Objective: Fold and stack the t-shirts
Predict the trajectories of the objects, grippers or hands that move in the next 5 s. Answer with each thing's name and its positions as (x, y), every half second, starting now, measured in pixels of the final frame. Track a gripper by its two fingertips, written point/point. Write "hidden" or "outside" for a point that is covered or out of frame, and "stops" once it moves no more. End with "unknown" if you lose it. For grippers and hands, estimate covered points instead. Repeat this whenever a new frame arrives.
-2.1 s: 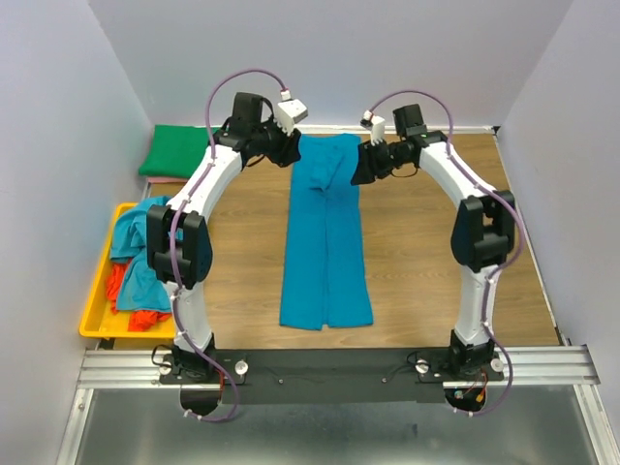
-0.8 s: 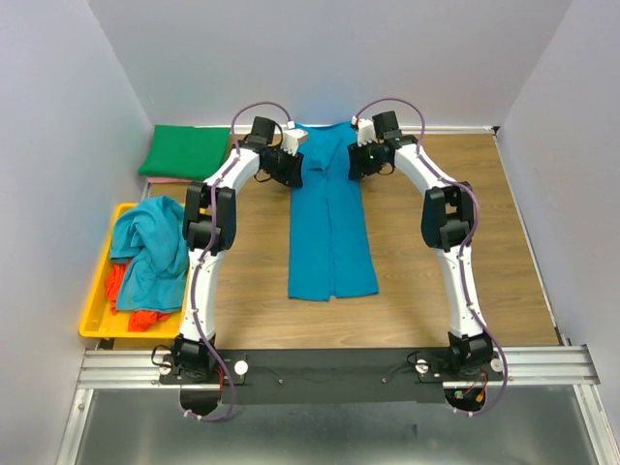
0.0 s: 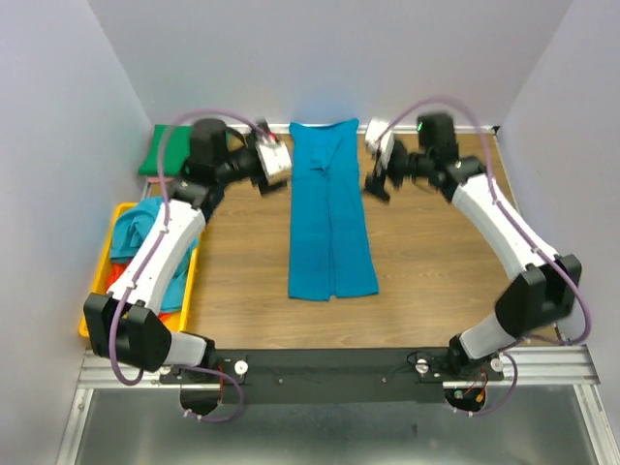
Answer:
blue t-shirt: (330, 215) (330, 215) (330, 215) (330, 216) (330, 218) (330, 211) (329, 202) (329, 197) stops
robot's left gripper: (283, 140)/(294, 175) (299, 276)/(292, 298) (302, 280)/(296, 298) (301, 284)/(300, 288) (303, 284)/(303, 284) (297, 273)/(297, 273) (299, 226)/(299, 226) (299, 200)/(299, 200) (299, 190)/(299, 190) (289, 158)/(290, 173) (300, 196)/(305, 204)
robot's right gripper: (359, 193)/(369, 162) (363, 294)/(359, 270) (365, 301)/(361, 283) (359, 289)/(358, 286) (359, 292)/(359, 292) (354, 281)/(354, 281) (353, 235)/(353, 235) (350, 207)/(350, 207) (349, 199)/(349, 199) (347, 187)/(350, 175) (337, 197)/(344, 192)

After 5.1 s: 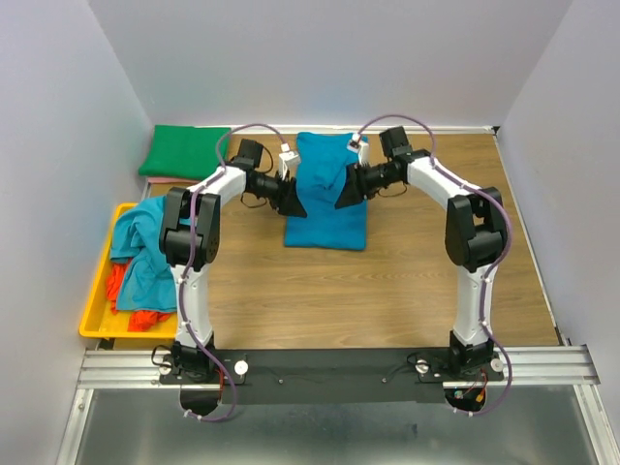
blue t-shirt: (328, 193) (328, 193) (329, 196) (329, 196) (330, 197) (330, 198) (330, 198) (330, 198) (330, 189) (331, 207) (332, 246)
robot's left gripper: (303, 208)/(308, 215) (315, 234)/(320, 239) (306, 245)/(310, 248) (308, 245)/(312, 249) (299, 253)/(303, 256) (288, 219)/(290, 231) (295, 243)/(294, 255) (299, 249)/(297, 258) (297, 230)/(297, 230) (294, 219)/(294, 219) (297, 253)/(297, 253)
robot's right gripper: (334, 207)/(342, 204) (328, 236)/(335, 240) (340, 244)/(346, 251) (341, 240)/(349, 242) (349, 251)/(355, 252) (364, 235)/(368, 228) (363, 253)/(364, 245) (364, 258)/(365, 250) (365, 244)/(365, 244) (366, 220)/(366, 220) (377, 262)/(377, 262)

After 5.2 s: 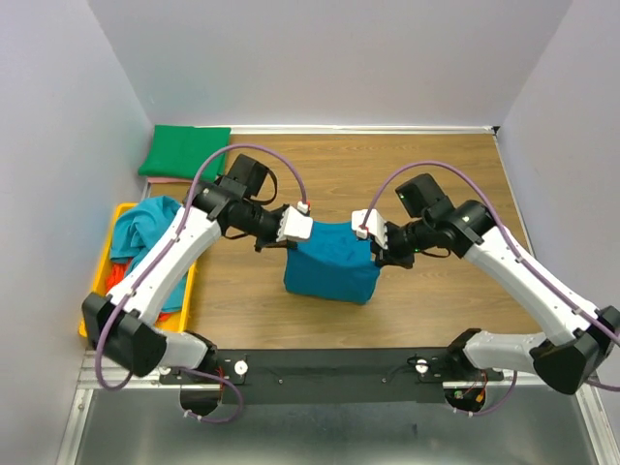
blue t-shirt: (332, 262) (331, 257) (331, 250) (333, 248) (334, 247) stops
robot's left gripper: (297, 248)/(297, 248) (297, 215)/(297, 215) (301, 213)/(301, 213) (294, 190)/(296, 196) (327, 211)/(328, 222) (366, 265)/(362, 280) (371, 269)/(368, 283) (366, 279)/(366, 281) (363, 283)/(363, 283) (365, 282)/(365, 282) (371, 279)/(370, 283)
robot's right gripper: (376, 263)/(376, 263) (371, 232)/(371, 232) (371, 227)/(371, 227) (370, 215)/(374, 208) (375, 205)/(382, 203) (366, 212)/(373, 213) (366, 218)/(375, 220) (368, 224)/(375, 225) (372, 224)/(372, 224) (372, 221)/(372, 221) (371, 219)/(371, 219)

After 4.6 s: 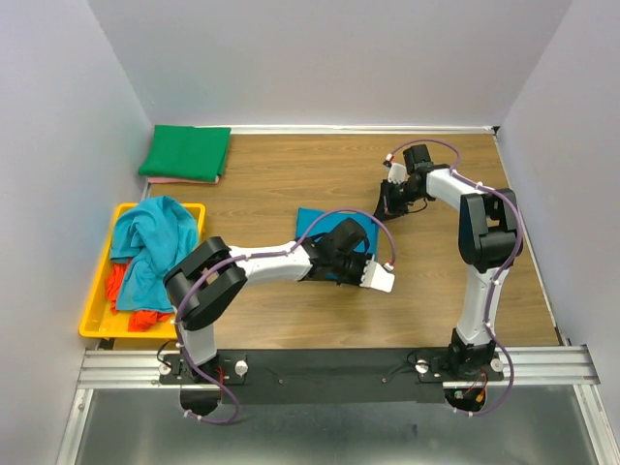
blue t-shirt: (336, 246) (338, 245) (340, 244) (340, 244) (336, 242) (332, 242) (331, 243) (331, 243) (329, 239) (340, 230) (349, 224)
robot's left gripper: (368, 280)/(368, 280) (370, 278)/(367, 288) (315, 240)/(317, 252) (324, 266)/(326, 273) (304, 267)/(307, 269) (312, 240)/(314, 245) (311, 262)/(314, 263) (321, 218)/(323, 222) (313, 220)/(316, 221) (299, 172)/(305, 176) (249, 155)/(265, 160)
robot's right gripper: (373, 221)/(373, 221) (371, 217)/(371, 217) (367, 208)/(378, 207) (363, 248)/(367, 250) (371, 262)/(374, 263) (352, 242)/(356, 243) (356, 269)/(360, 272) (353, 211)/(356, 212) (347, 215)/(350, 219) (366, 196)/(373, 200) (322, 209)/(329, 201)

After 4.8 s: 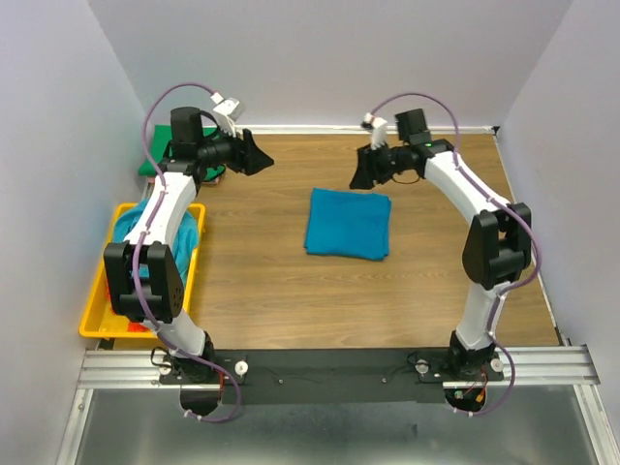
blue t-shirt: (349, 224) (349, 224) (349, 224) (350, 223) (351, 221) (349, 220) (347, 220) (345, 221) (338, 216) (309, 194) (264, 167)
robot's left gripper: (262, 154)/(275, 160) (248, 166)/(264, 168) (247, 173)/(264, 175) (249, 181)/(266, 181) (272, 199)/(286, 194) (306, 210)/(317, 202) (314, 215)/(323, 203) (319, 210)/(325, 202) (323, 199)/(323, 199) (297, 168)/(297, 168) (248, 139)/(248, 139)
robot's right gripper: (351, 187)/(361, 181) (301, 246)/(306, 236) (306, 256)/(311, 247) (311, 248)/(311, 248) (314, 231)/(314, 231) (313, 229)/(313, 229) (311, 223)/(311, 223) (308, 223)/(308, 223) (303, 225)/(307, 220) (319, 200)/(340, 183) (332, 199)/(354, 182)

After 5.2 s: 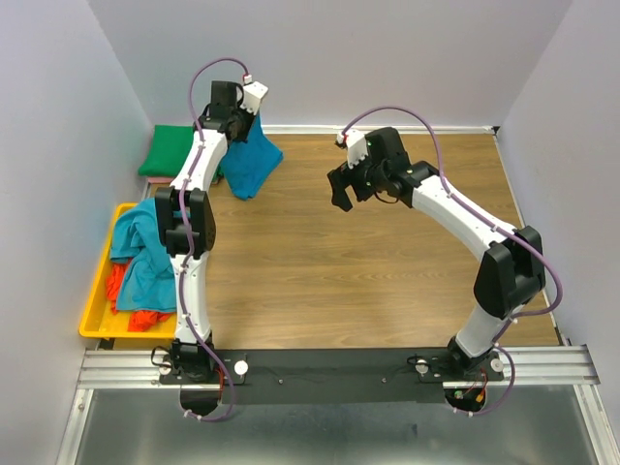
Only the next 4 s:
blue t-shirt: (250, 160) (231, 152) (223, 141) (213, 141) (205, 145) (200, 148) (191, 151) (186, 152) (186, 152)
robot's left gripper: (243, 131)/(243, 131) (225, 121)/(225, 121) (221, 109)/(221, 109) (210, 108)/(210, 108) (189, 112)/(189, 112) (179, 116)/(179, 116) (154, 116)/(174, 126) (133, 90)/(165, 104) (258, 140)/(282, 157)
robot's right gripper: (333, 201)/(355, 183) (335, 202)/(356, 184) (335, 203)/(357, 185) (335, 203)/(357, 185) (335, 203)/(357, 185) (336, 206)/(358, 188) (337, 206)/(358, 188) (364, 194)/(388, 180) (406, 201)/(432, 198)

